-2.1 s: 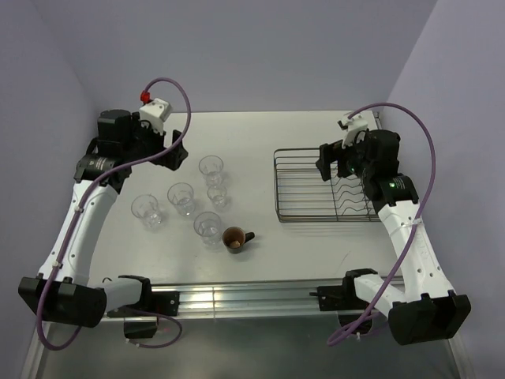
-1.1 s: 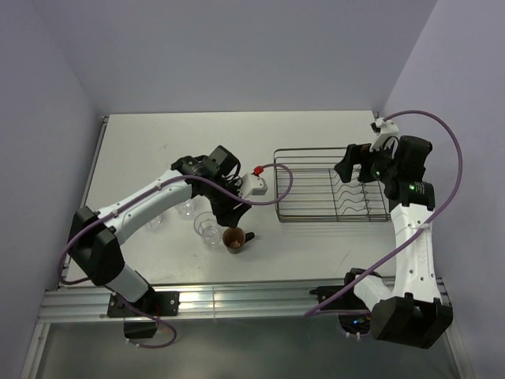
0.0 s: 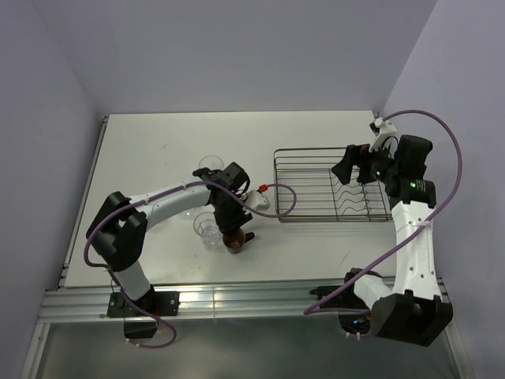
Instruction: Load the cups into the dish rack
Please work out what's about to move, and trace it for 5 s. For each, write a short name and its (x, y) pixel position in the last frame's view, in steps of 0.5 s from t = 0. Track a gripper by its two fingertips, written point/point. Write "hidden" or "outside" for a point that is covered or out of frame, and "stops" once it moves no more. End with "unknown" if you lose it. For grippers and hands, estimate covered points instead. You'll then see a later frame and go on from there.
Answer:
dark brown mug: (235, 240) (237, 237) (238, 208) (220, 169) (216, 168) (220, 175) (225, 177) (227, 179) (234, 176) (268, 158) (323, 146)
robot's left gripper: (230, 227)/(232, 235) (233, 234)/(233, 235) (240, 198)/(241, 199) (209, 153)/(210, 154) (208, 168)/(208, 169) (217, 175)/(217, 176) (222, 179)/(223, 180) (225, 183)/(226, 183) (225, 183)/(226, 185) (217, 175)/(222, 181) (194, 146)/(208, 171)
robot's right gripper: (333, 168)/(357, 163) (333, 168)/(357, 163) (335, 158)/(359, 155) (329, 133)/(347, 133) (283, 158)/(296, 155) (253, 185)/(261, 180) (236, 199)/(241, 193) (232, 198)/(233, 197) (234, 198)/(235, 197) (268, 173)/(269, 172) (331, 161)/(334, 160)

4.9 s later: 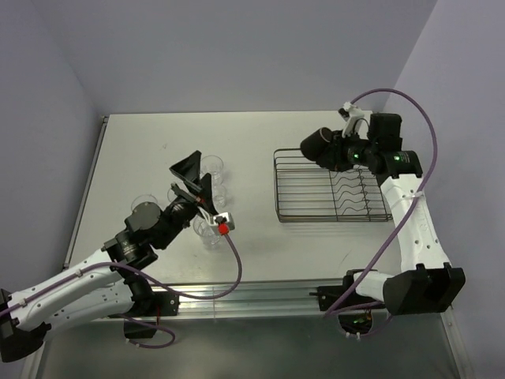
dark brown mug: (318, 144) (343, 150) (368, 156) (377, 162) (378, 165) (376, 168) (373, 173) stops
robot's left gripper: (200, 151)/(210, 173) (186, 147)/(210, 168) (185, 142)/(208, 148) (189, 142)/(209, 147) (192, 143)/(211, 147) stops
robot's right gripper: (317, 161)/(320, 160) (369, 162)/(373, 161) (378, 166)/(382, 166) (379, 177)/(382, 177) (379, 177)/(382, 177) (376, 179)/(379, 179) (373, 183)/(377, 182) (373, 184)/(376, 184) (373, 187)/(376, 186) (370, 187)/(381, 186) (372, 180)/(386, 179)

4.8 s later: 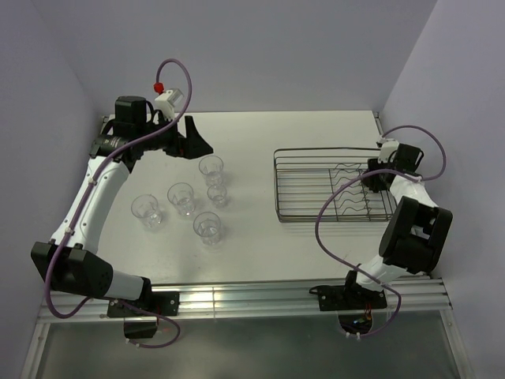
small clear glass: (218, 197) (218, 197) (218, 197) (218, 197) (218, 197) (218, 197) (218, 197) (220, 192) (226, 149) (230, 136) (233, 136)
robot's left gripper: (194, 145)/(212, 149) (193, 145)/(212, 150) (183, 162)/(202, 169) (196, 174)/(208, 179) (202, 179)/(212, 184) (205, 185)/(213, 189) (207, 190)/(213, 193) (213, 193)/(214, 194) (221, 140)/(221, 141) (218, 131)/(218, 132) (221, 126)/(222, 127)
robot's right gripper: (370, 183)/(384, 182) (372, 173)/(387, 172) (346, 155)/(367, 150) (326, 161)/(351, 154) (325, 162)/(351, 154) (324, 162)/(349, 154) (324, 162)/(349, 155) (322, 165)/(347, 159) (310, 140)/(331, 137) (280, 123)/(282, 129) (259, 131)/(251, 139)

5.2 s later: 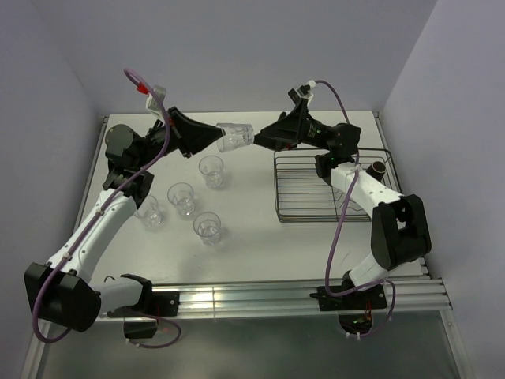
small clear glass: (234, 137) (236, 138) (236, 141) (237, 142) (242, 142) (264, 142) (304, 147) (343, 166) (378, 182) (384, 184) (386, 189)
robot's left gripper: (223, 130)/(224, 130) (225, 132)/(225, 132) (226, 135)/(226, 135) (226, 136)/(227, 136) (223, 136)/(230, 143) (207, 135)/(216, 145) (203, 146)/(216, 153) (201, 152)/(215, 158) (200, 156)/(215, 164) (203, 153)/(218, 160) (197, 140)/(212, 147)
robot's right gripper: (260, 131)/(251, 139) (253, 138)/(243, 144) (248, 139)/(239, 145) (245, 141)/(239, 145) (246, 141)/(240, 145) (269, 141)/(266, 144) (305, 147)/(311, 149) (347, 166)/(361, 164) (375, 181)/(391, 180) (379, 181)/(395, 181) (380, 191)/(396, 190)

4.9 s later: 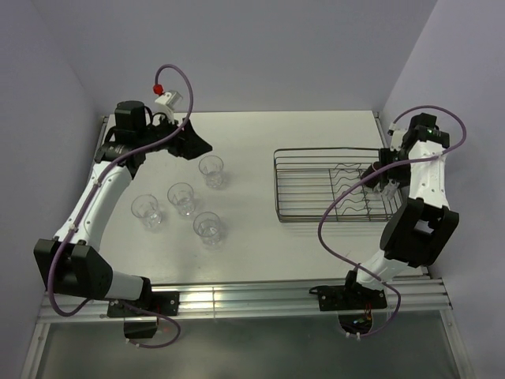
small clear glass: (387, 187) (386, 194) (386, 197) (386, 197) (385, 197) (383, 198) (379, 200) stops
robot's right gripper: (382, 187)/(398, 187) (380, 194)/(395, 194) (380, 196)/(395, 196) (380, 196)/(395, 196) (380, 196)/(395, 196) (378, 196)/(393, 196) (373, 198)/(388, 198) (372, 200)/(387, 201) (371, 200)/(386, 201) (368, 200)/(391, 201) (374, 181)/(397, 182)

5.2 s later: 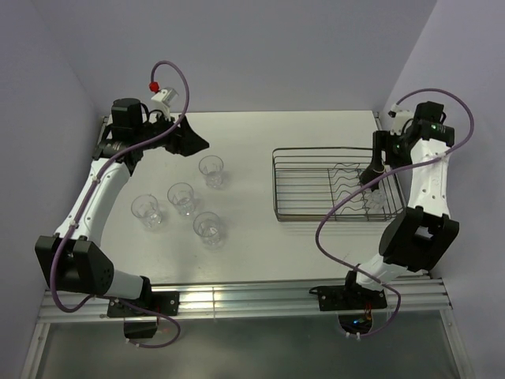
large clear glass: (211, 171) (211, 171) (211, 171) (211, 171) (214, 171) (220, 170) (218, 154) (220, 142) (223, 135) stops
robot's left gripper: (194, 138)/(208, 144) (182, 154)/(199, 160) (191, 157)/(209, 162) (190, 161)/(207, 166) (202, 164)/(209, 166) (212, 164)/(213, 164) (208, 159)/(209, 159) (214, 137)/(214, 137) (208, 131)/(208, 130) stops
robot's right gripper: (370, 167)/(393, 167) (314, 158)/(333, 152) (302, 162)/(321, 155) (301, 162)/(320, 154) (295, 163)/(315, 154) (288, 155)/(309, 145) (286, 154)/(308, 145) (284, 136)/(305, 123) (269, 131)/(273, 132) (267, 126)/(260, 129) (253, 130)/(246, 134)

